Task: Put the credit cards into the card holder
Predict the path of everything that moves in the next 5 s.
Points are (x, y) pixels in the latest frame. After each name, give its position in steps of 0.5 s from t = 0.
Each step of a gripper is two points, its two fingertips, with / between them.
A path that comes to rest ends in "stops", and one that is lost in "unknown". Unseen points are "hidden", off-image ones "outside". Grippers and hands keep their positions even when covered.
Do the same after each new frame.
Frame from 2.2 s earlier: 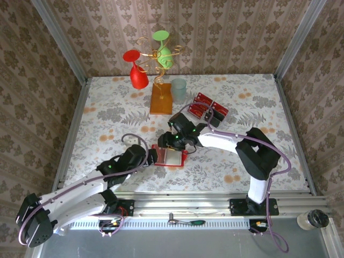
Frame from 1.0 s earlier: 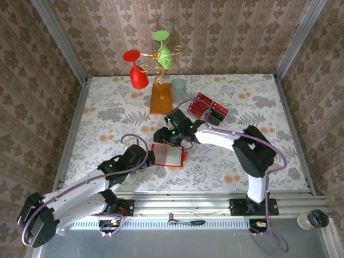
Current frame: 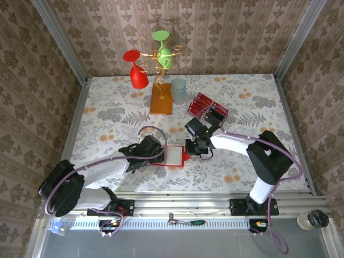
red card holder: (169, 156) (173, 154) (178, 152) stops
black credit card: (212, 120) hidden hidden hidden hidden (212, 121) (212, 121) (212, 121) (211, 121) (207, 118) (198, 124)
robot's left gripper: (141, 152)/(160, 152) (151, 145)/(170, 147) (151, 147)/(170, 149) (148, 151)/(166, 152) (148, 150)/(166, 151) (146, 147)/(165, 148) (145, 148)/(164, 148) (144, 149)/(163, 149) stops
robot's right gripper: (190, 152)/(190, 152) (198, 148)/(199, 148) (199, 148)/(199, 149) (199, 148)/(200, 148) (198, 146)/(201, 146) (203, 118)/(211, 119) (208, 116)/(216, 114) (209, 117)/(216, 114) (211, 118)/(215, 116) (210, 119)/(211, 119) (205, 113)/(205, 112)

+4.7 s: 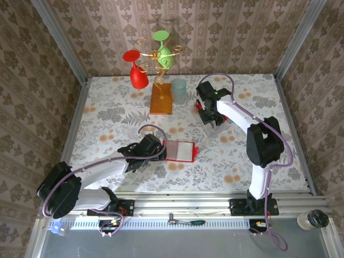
black credit card: (205, 117) (193, 129) (186, 135) (182, 139) (178, 143) (176, 144) (177, 143) (179, 143) stops
robot's right gripper: (209, 118)/(209, 118) (198, 119)/(198, 119) (182, 139)/(182, 139) (179, 141)/(180, 141) (178, 142)/(179, 142) (178, 142)/(178, 142) (178, 142)/(178, 142) (183, 144)/(183, 144) (183, 141)/(183, 141) stops

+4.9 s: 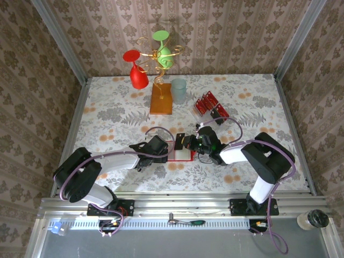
black credit card: (180, 141) (180, 142) (179, 142) (179, 144) (179, 144) (179, 145) (178, 145) (178, 147) (177, 148) (177, 150) (174, 150)
robot's right gripper: (183, 140)/(183, 141) (182, 140)/(183, 141) (182, 142)/(182, 142) (183, 143)/(183, 143) (182, 144)/(182, 144) (182, 144)/(183, 145) (182, 144)/(182, 145) (181, 146)/(181, 146) (181, 148)/(181, 148) (180, 149)/(180, 150) (178, 150)/(179, 150)

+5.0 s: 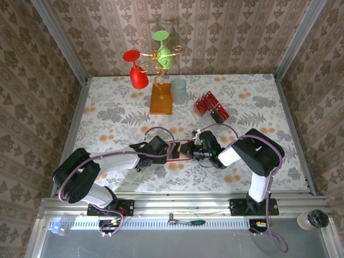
black credit card: (174, 150) (173, 150) (171, 151) (169, 151) (168, 151) (168, 151) (167, 151) stops
robot's left gripper: (142, 153)/(161, 154) (142, 153)/(161, 154) (142, 153)/(161, 154) (142, 152)/(160, 153) (137, 153)/(155, 153) (136, 155)/(155, 155) (136, 155)/(155, 155) (135, 154)/(154, 154) stops
robot's right gripper: (178, 150)/(179, 150) (175, 147)/(179, 150) (179, 146)/(180, 146) (173, 149)/(174, 149) (171, 150)/(172, 150) (173, 147)/(174, 147) (172, 148)/(172, 148) (170, 148)/(170, 148) (171, 147)/(171, 147) (171, 151)/(172, 151) (169, 151)/(169, 151)

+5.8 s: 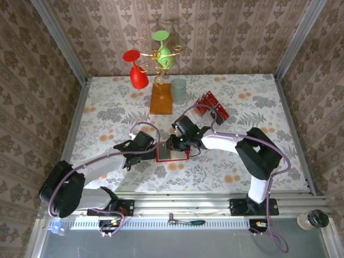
robot's left gripper: (132, 151)/(150, 150) (134, 149)/(153, 147) (147, 149)/(166, 149) (151, 150)/(170, 150) (155, 149)/(173, 149) (155, 153)/(173, 153) (154, 154)/(171, 155) (153, 154)/(170, 154) (153, 154)/(170, 154) (153, 153)/(171, 154) (139, 147)/(157, 144)
robot's right gripper: (167, 147)/(170, 147) (177, 143)/(180, 143) (179, 143)/(182, 143) (179, 144)/(180, 144) (177, 145)/(179, 145) (176, 144)/(178, 145) (175, 143)/(179, 144) (176, 138)/(183, 140) (175, 140)/(181, 142) (172, 141)/(179, 143) (164, 145)/(172, 147)

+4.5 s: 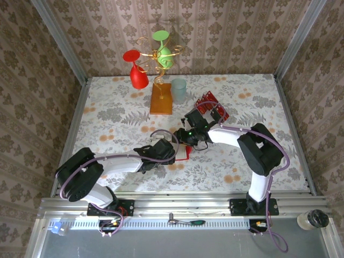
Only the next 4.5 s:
robot's left gripper: (153, 153)/(171, 154) (139, 147)/(157, 144) (130, 150)/(149, 146) (131, 151)/(149, 147) (132, 153)/(150, 149) (135, 155)/(153, 152) (140, 154)/(158, 152) stops
robot's right gripper: (173, 141)/(179, 143) (164, 145)/(172, 147) (157, 148)/(165, 150) (156, 146)/(164, 148) (164, 144)/(166, 144) (164, 147)/(165, 147) (164, 147)/(165, 147) (167, 139)/(169, 140) (196, 111)/(203, 112) (211, 116)/(219, 114)

